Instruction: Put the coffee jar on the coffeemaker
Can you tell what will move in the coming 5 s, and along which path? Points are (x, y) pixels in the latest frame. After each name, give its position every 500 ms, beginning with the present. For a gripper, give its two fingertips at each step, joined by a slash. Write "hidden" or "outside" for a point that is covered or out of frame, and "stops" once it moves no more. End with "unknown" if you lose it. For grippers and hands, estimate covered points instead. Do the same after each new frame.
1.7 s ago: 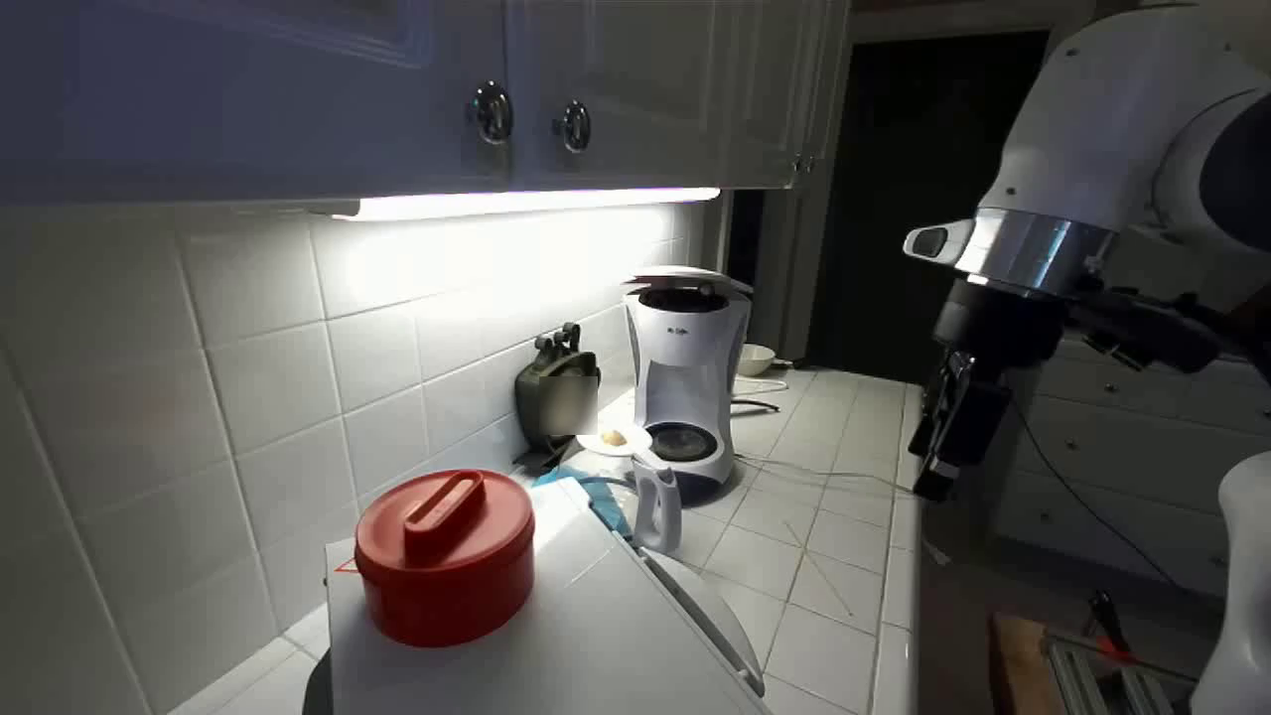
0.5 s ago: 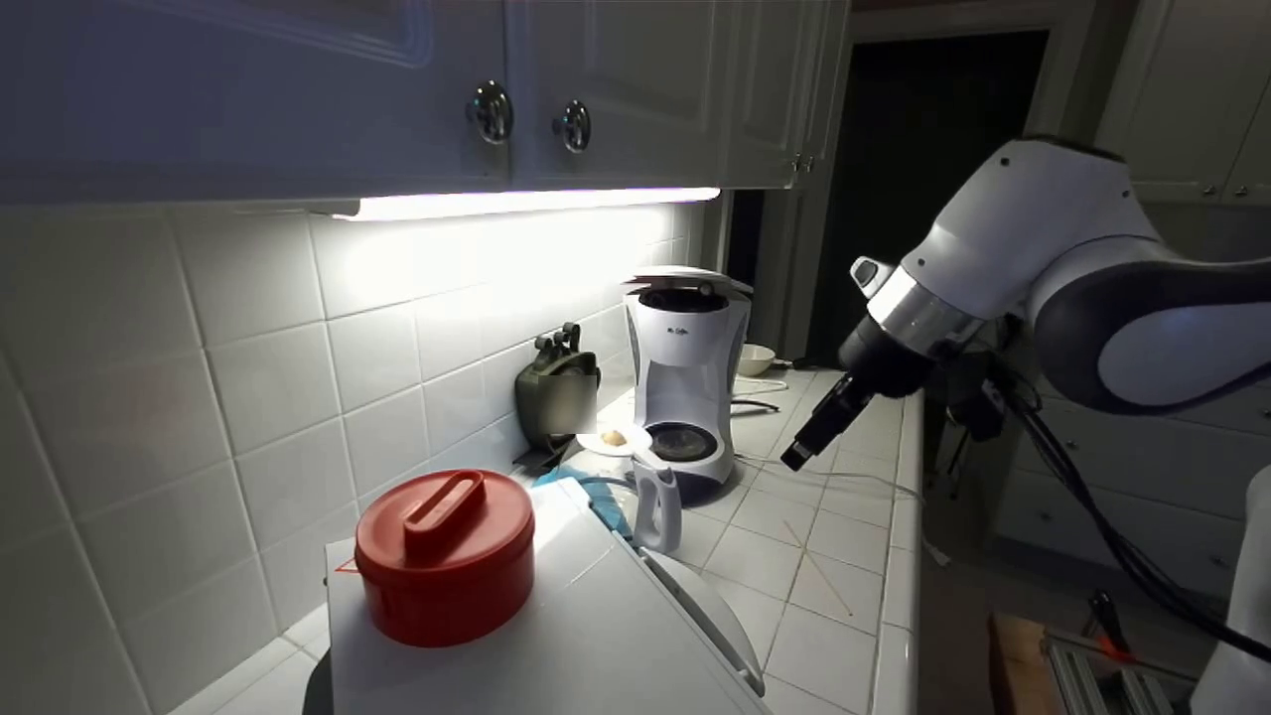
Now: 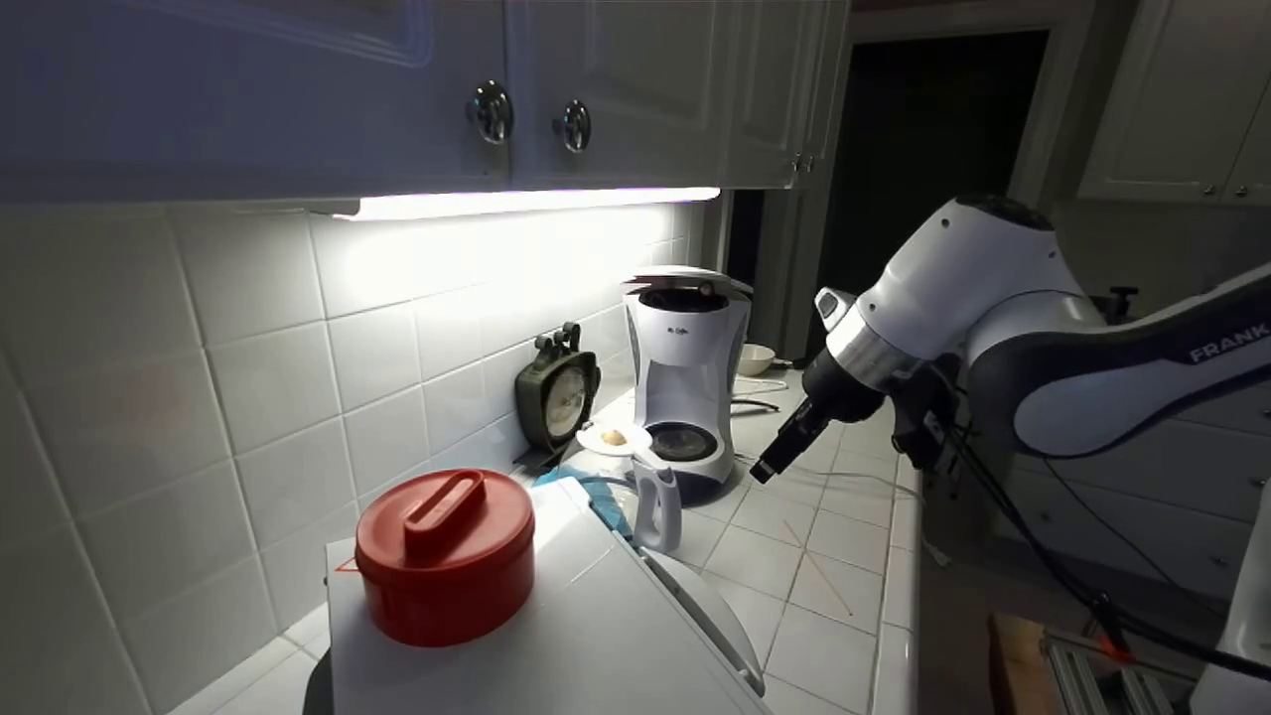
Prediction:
glass coffee carafe with white handle: (620, 489) (620, 489) (620, 489) (620, 489) (620, 489) (620, 489) (618, 489) (620, 487) (637, 481) (664, 473) (692, 464)
gripper: (786, 440)/(757, 474) (774, 441)/(746, 472) (747, 468)/(718, 496) (724, 467)/(694, 497) (691, 443)/(660, 471) (673, 450)/(639, 476) (664, 468)/(645, 485) (668, 475)/(656, 486) (682, 460)/(668, 470) (697, 418)/(681, 426) (715, 407)/(699, 414)

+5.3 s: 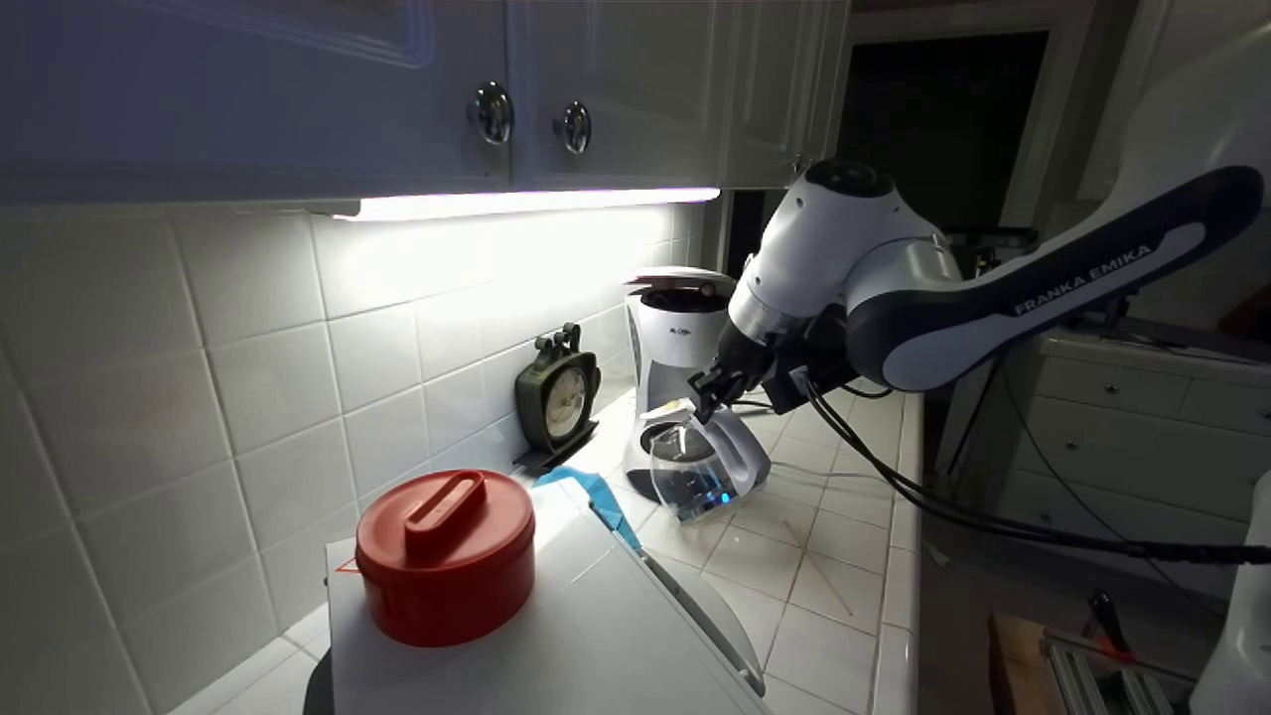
glass coffee carafe with white handle: (703, 461) (696, 465) (687, 477) (683, 491) (681, 505) stops
gripper: (717, 409)/(700, 416) (713, 415)/(696, 423) (712, 425)/(694, 434) (722, 463)/(704, 471) (735, 488)/(714, 499) (758, 495)/(715, 523) (750, 517)/(722, 540) (743, 520)/(722, 541) (746, 508)/(711, 547) (726, 523)/(711, 541) (722, 524)/(709, 539)

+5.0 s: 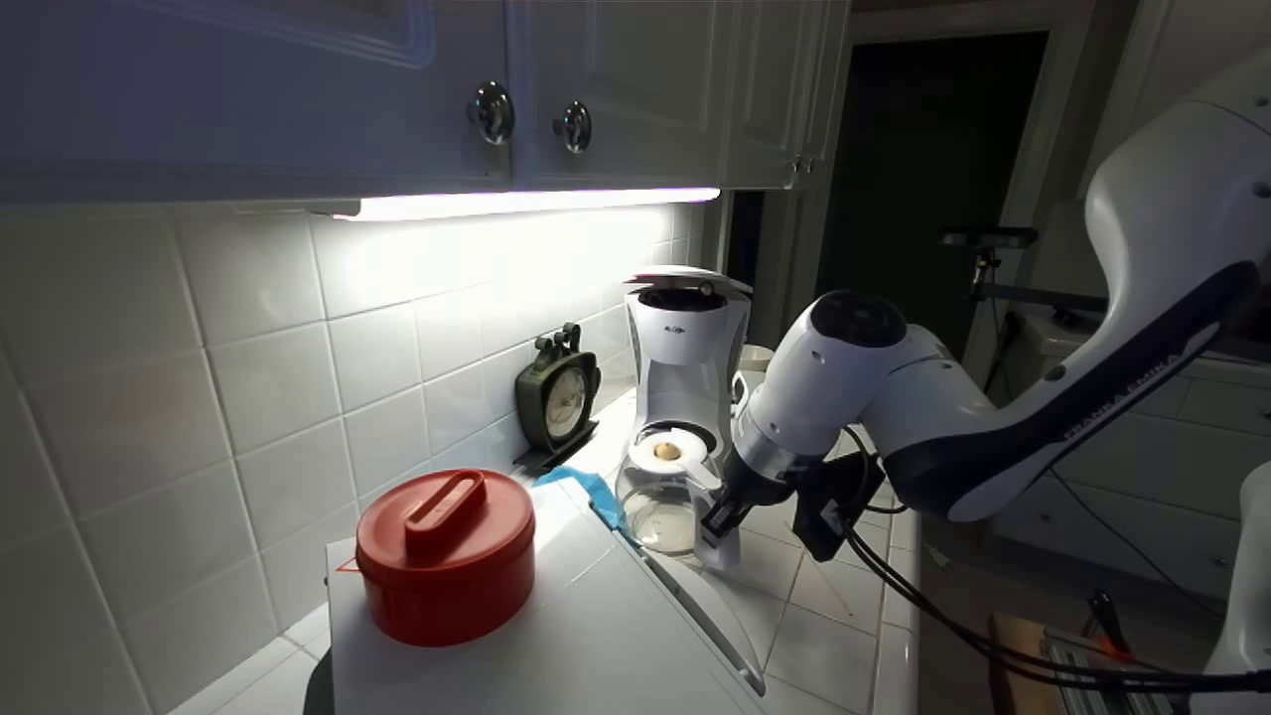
gripper: (722, 524)/(709, 539) (721, 503)/(707, 516) (722, 489)/(708, 501) (728, 512)/(714, 525) (718, 524)/(704, 537) (718, 516)/(685, 546) (707, 528)/(682, 550) (694, 540)/(686, 547) (691, 533)/(691, 533) (697, 505)/(697, 505) (705, 492)/(705, 492)

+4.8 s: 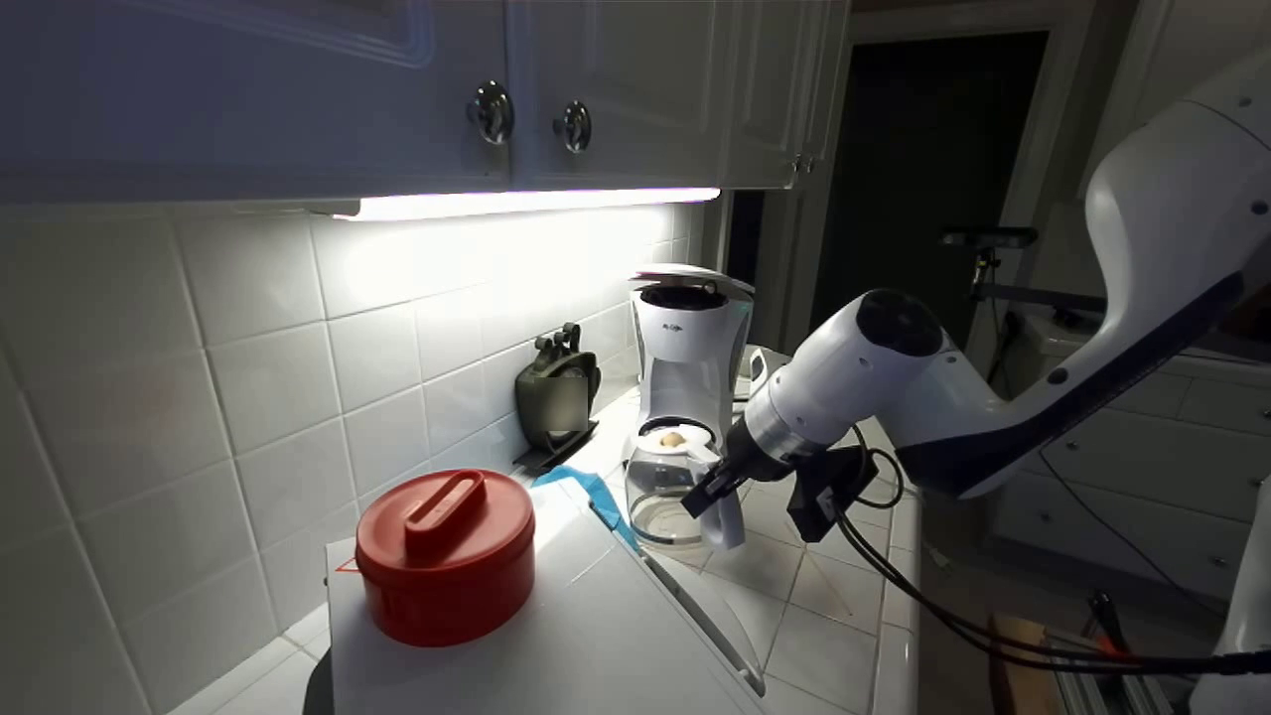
gripper: (702, 497)/(702, 497) (713, 476)/(713, 476) (725, 461)/(725, 461) (734, 452)/(734, 452) (734, 454)/(734, 454) (724, 487)/(724, 487) (730, 515)/(730, 515) (743, 514)/(724, 527) (757, 505)/(713, 537) (756, 519)/(716, 550) (743, 529)/(726, 543)

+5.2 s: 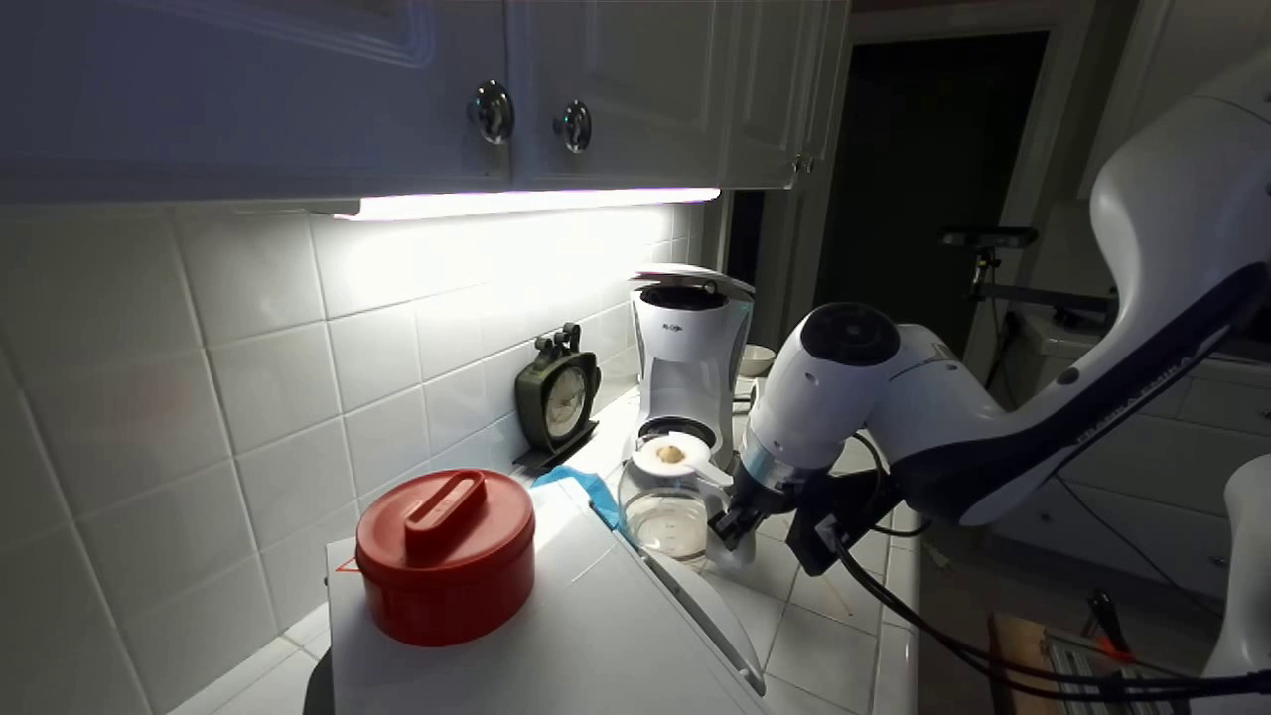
glass coffee carafe with white handle: (681, 503) (687, 492) (694, 483) (696, 486) (693, 494) (691, 496) (691, 496) (691, 496) (686, 499) (686, 490) (690, 473)
gripper: (744, 528)/(727, 541) (748, 513)/(731, 525) (753, 498)/(734, 510) (756, 509)/(737, 521) (752, 528)/(735, 540) (763, 523)/(724, 550) (760, 504)/(711, 532) (747, 479)/(699, 503) (729, 485)/(704, 497) (725, 488)/(707, 497) (730, 471)/(712, 478)

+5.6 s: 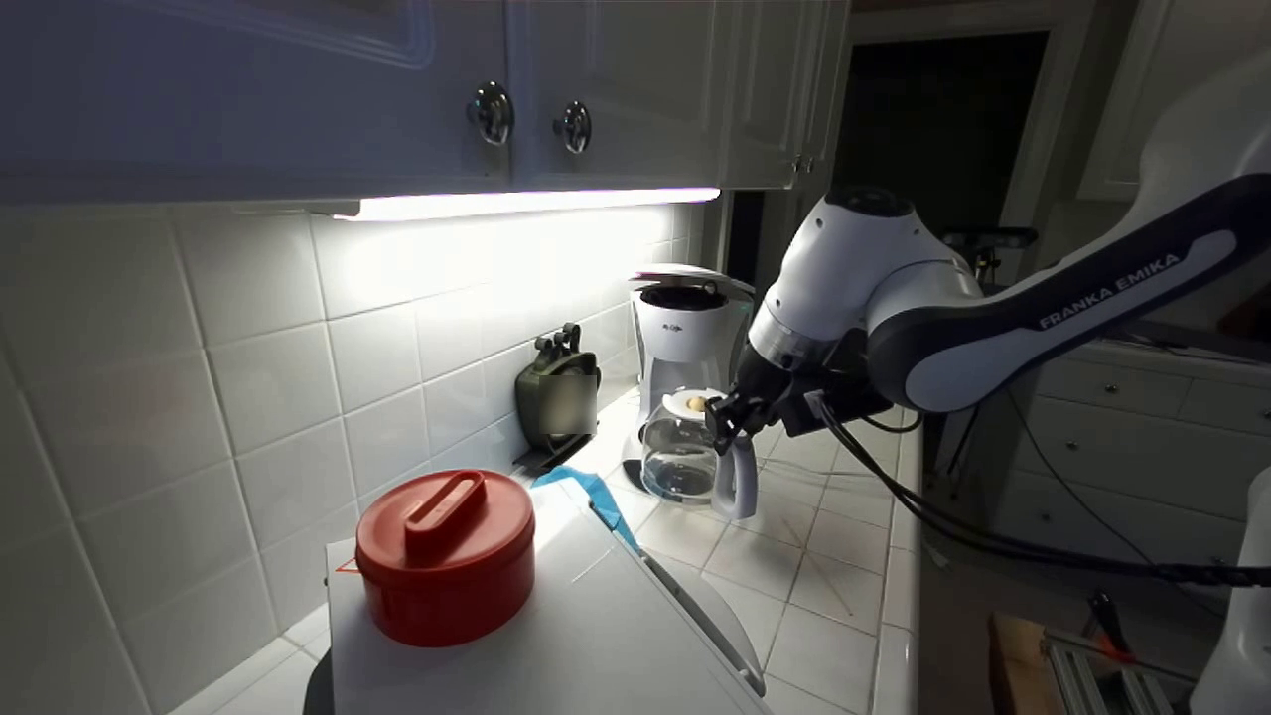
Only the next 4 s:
glass coffee carafe with white handle: (695, 453) (704, 436) (708, 428) (708, 423) (708, 419) (705, 418) (700, 416) (693, 413) (689, 411)
gripper: (737, 442)/(718, 448) (746, 425)/(727, 429) (752, 413)/(733, 415) (752, 406)/(733, 408) (747, 410)/(728, 411) (742, 407)/(724, 409) (737, 402)/(719, 404) (728, 398)/(710, 400) (722, 395)/(704, 397)

